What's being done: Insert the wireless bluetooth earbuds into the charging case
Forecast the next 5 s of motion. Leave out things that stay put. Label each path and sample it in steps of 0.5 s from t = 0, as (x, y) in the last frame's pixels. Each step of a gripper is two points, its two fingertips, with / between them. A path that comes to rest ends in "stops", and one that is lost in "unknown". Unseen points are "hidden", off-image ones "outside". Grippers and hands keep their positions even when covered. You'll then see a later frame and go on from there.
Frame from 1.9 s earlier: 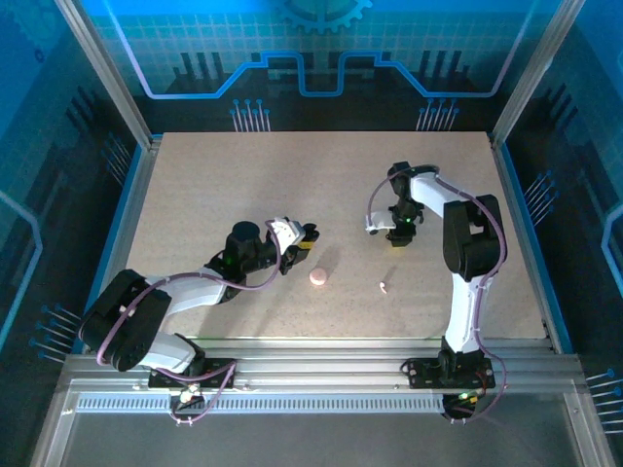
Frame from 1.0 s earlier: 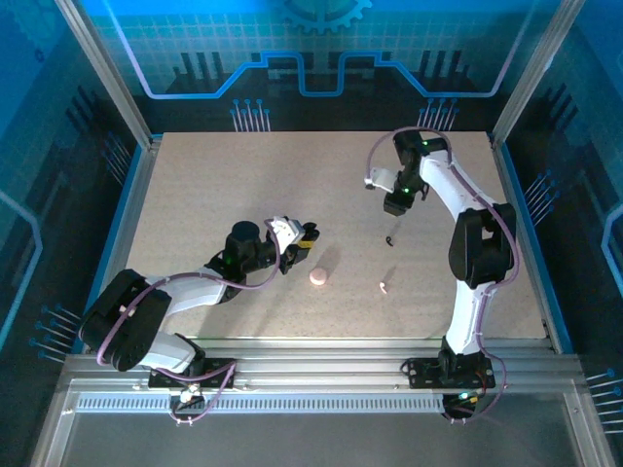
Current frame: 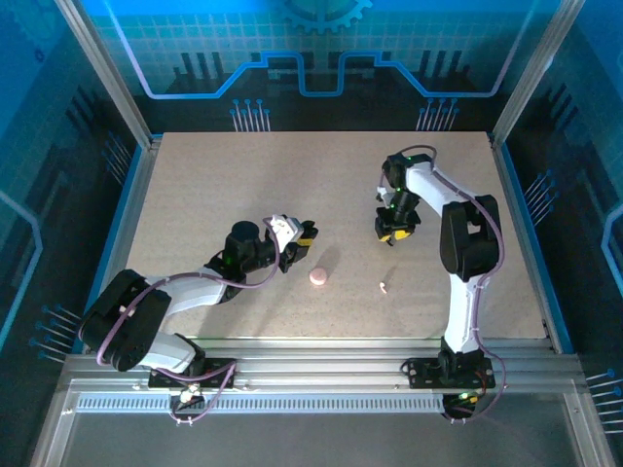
black charging case: (309, 230) (309, 230) (309, 231) (309, 231) (309, 231) (311, 228) (317, 217) (320, 206) (319, 200) stops
robot's left gripper: (307, 235)/(311, 240) (307, 237)/(310, 242) (307, 236)/(311, 241) (307, 236)/(311, 241) (307, 237)/(311, 242) (308, 235)/(311, 241) (317, 222)/(321, 227) (322, 211)/(326, 215) (322, 206)/(326, 210) (321, 202)/(325, 207) (320, 201)/(324, 205)
robot's right gripper: (383, 240)/(396, 238) (383, 241)/(394, 240) (385, 243)/(394, 241) (384, 241)/(393, 240) (386, 241)/(391, 240) (383, 225)/(387, 225) (358, 203)/(362, 203) (338, 194)/(343, 194) (326, 190)/(330, 190) stops

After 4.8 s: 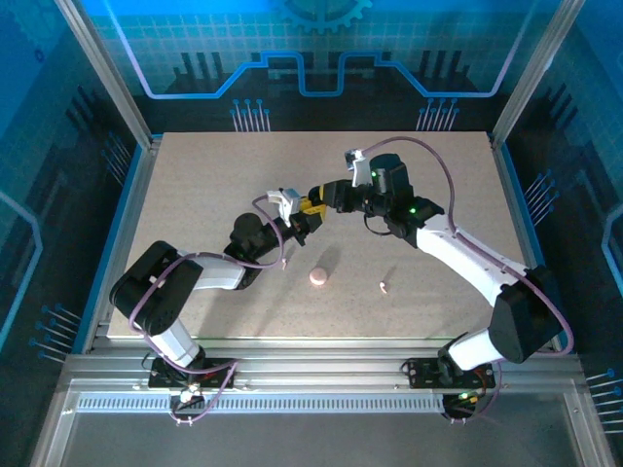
black charging case: (317, 196) (317, 196) (316, 197) (317, 197) (320, 205) (323, 216) (325, 224) (326, 227) (327, 229) stops
black earbud: hidden hidden hidden hidden (324, 208) (326, 219) (328, 227) hidden hidden hidden hidden
robot's left gripper: (321, 202)/(325, 206) (320, 202)/(324, 206) (320, 202)/(324, 206) (320, 202)/(324, 207) (322, 210)/(326, 214) (325, 221)/(328, 228) (326, 228)/(328, 236) (326, 230)/(328, 237) stops
robot's right gripper: (322, 190)/(326, 189) (321, 192)/(326, 191) (319, 193)/(327, 192) (318, 191)/(329, 190) (333, 189)/(346, 183) (342, 219)/(352, 200) (345, 237)/(350, 213) (337, 241)/(338, 218) (333, 240)/(332, 220) (343, 239)/(342, 220) (336, 238)/(335, 223)

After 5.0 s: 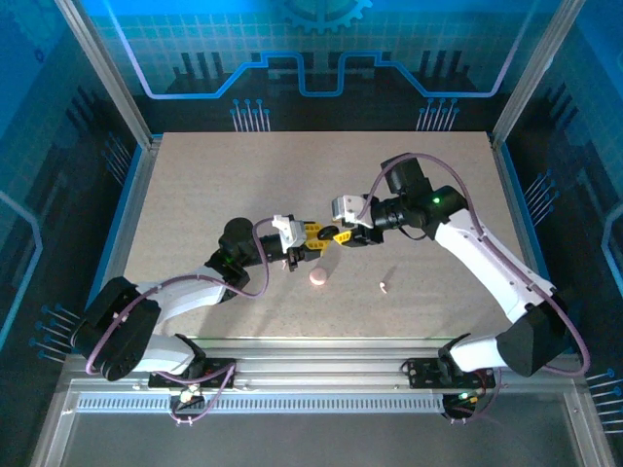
black charging case: (328, 233) (328, 233) (339, 226) (362, 216) (380, 214) (390, 216) (390, 221) (392, 221) (392, 221) (392, 221) hidden
robot's left gripper: (328, 233)/(330, 241) (327, 233)/(330, 242) (320, 223)/(329, 245) (307, 219)/(322, 238) (304, 223)/(318, 242) (305, 224)/(319, 242) (306, 223)/(320, 240) (307, 222)/(321, 239) (306, 222)/(321, 238) (288, 219)/(307, 227) (257, 243)/(278, 239)
robot's right gripper: (336, 238)/(334, 223) (335, 235)/(334, 229) (345, 230)/(344, 225) (369, 216)/(370, 214) (387, 210)/(388, 208) (393, 214)/(394, 213) (393, 220)/(396, 216) (395, 220)/(401, 214) (395, 213)/(402, 207) (371, 214)/(381, 206) (335, 263)/(347, 252)

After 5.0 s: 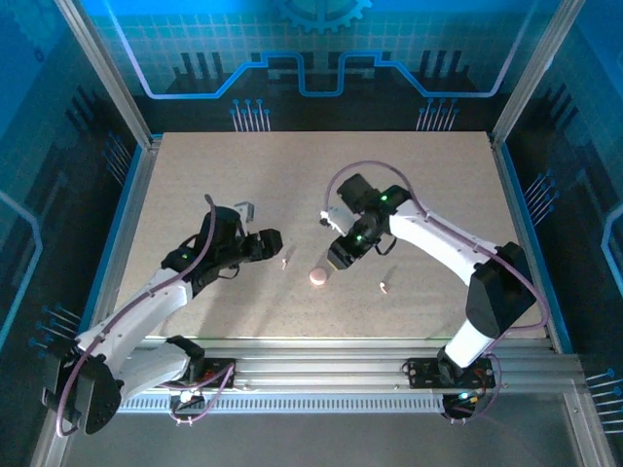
pink charging case: (318, 276) hidden hidden (318, 276) (318, 276) hidden hidden hidden hidden hidden (313, 244)
robot's left gripper: (257, 242)/(279, 239) (241, 265)/(262, 258) (236, 266)/(257, 259) (235, 272)/(256, 264) (236, 271)/(257, 263) (241, 263)/(260, 259) (269, 265)/(283, 277) (288, 261)/(300, 278) (300, 248)/(312, 265) (312, 245)/(323, 260) (313, 244)/(321, 253)
robot's right gripper: (335, 262)/(347, 252) (325, 282)/(337, 268) (317, 287)/(330, 271) (313, 284)/(325, 269) (314, 282)/(325, 269) (327, 278)/(338, 268) (319, 260)/(330, 256) (307, 245)/(316, 245) stops

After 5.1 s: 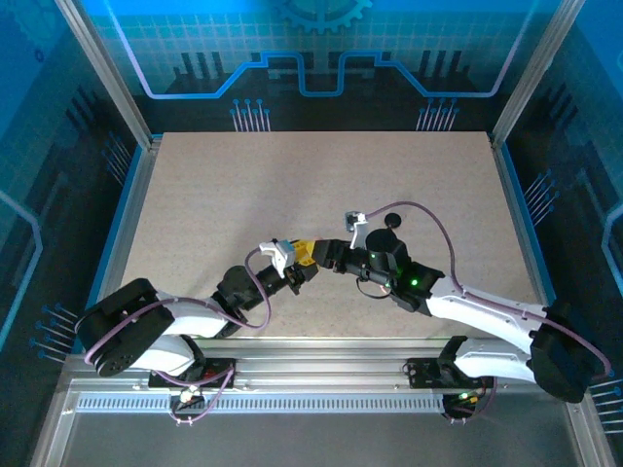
pink charging case: (313, 244) (313, 240) (312, 256) (311, 276) (311, 285) (311, 287) (311, 288) (312, 285) (314, 281) (316, 277) (318, 276)
robot's left gripper: (314, 245)/(321, 253) (313, 244)/(317, 249) (312, 259)/(315, 264) (311, 277)/(313, 284) (310, 287)/(311, 294) (310, 288)/(312, 294) (311, 289)/(312, 296) (310, 287)/(311, 294) (310, 287)/(311, 294) (307, 277)/(313, 298) (308, 275)/(314, 298)
robot's right gripper: (311, 245)/(321, 246) (313, 247)/(328, 246) (329, 259)/(347, 239) (347, 296)/(354, 262) (332, 300)/(329, 273) (320, 294)/(315, 277) (317, 291)/(313, 280) (322, 292)/(317, 273) (319, 290)/(314, 276) (320, 281)/(318, 275) (332, 274)/(331, 269)

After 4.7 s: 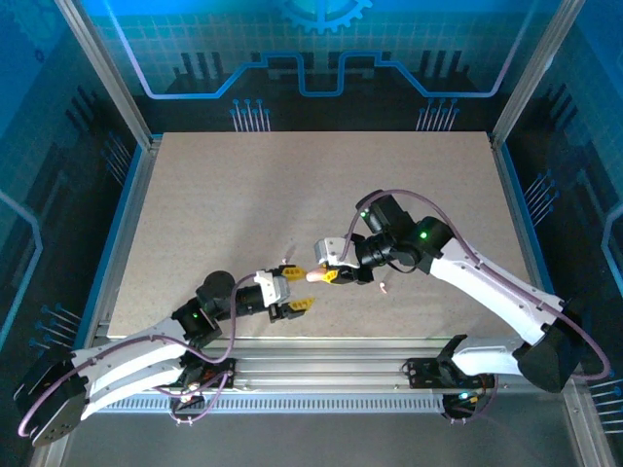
pink charging case: (317, 275) (318, 277) (318, 278) (318, 279) (318, 279) (317, 280) (318, 280) (318, 280) (318, 278) (306, 269) (287, 254)
robot's left gripper: (308, 276)/(314, 298) (310, 273)/(316, 294) (313, 273)/(318, 292) (315, 274)/(319, 288) (315, 275)/(318, 288) (315, 276)/(318, 287) (317, 279)/(318, 286) (317, 280)/(319, 287) (316, 278)/(318, 285) (316, 277)/(318, 284) (312, 269)/(315, 275)
robot's right gripper: (325, 276)/(324, 270) (332, 274)/(331, 269) (326, 277)/(325, 272) (324, 281)/(322, 275) (323, 281)/(322, 276) (323, 281)/(322, 276) (325, 286)/(320, 271) (322, 285)/(317, 264) (324, 279)/(321, 258) (327, 265)/(327, 243) (329, 267)/(329, 244)

